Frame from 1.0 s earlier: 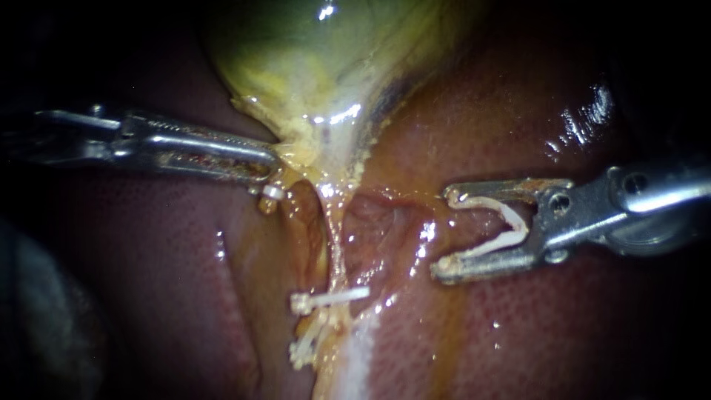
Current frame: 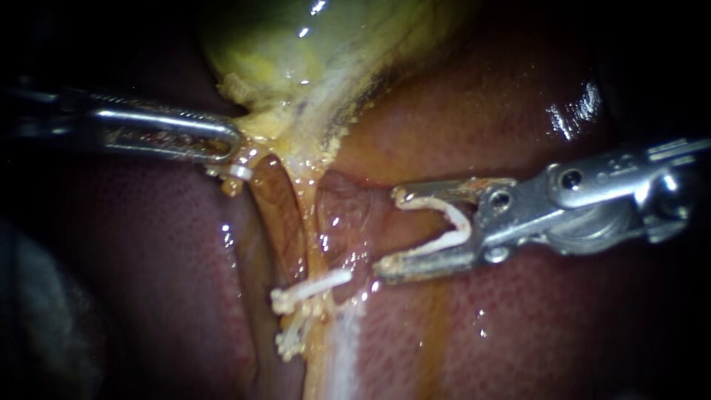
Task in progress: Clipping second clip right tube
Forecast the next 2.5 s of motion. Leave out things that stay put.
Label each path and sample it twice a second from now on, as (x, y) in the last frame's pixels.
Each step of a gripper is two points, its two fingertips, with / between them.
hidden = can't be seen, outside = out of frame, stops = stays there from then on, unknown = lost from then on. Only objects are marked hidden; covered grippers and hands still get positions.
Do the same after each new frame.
white surgical clip: (431, 232) (387, 257) (344, 282) (308, 302) (302, 302) (303, 299)
right gripper: (393, 197)/(375, 270) (347, 225)/(335, 299) (300, 253)/(294, 327) (261, 278)/(259, 347) (252, 291)/(250, 335) (250, 298)/(247, 321)

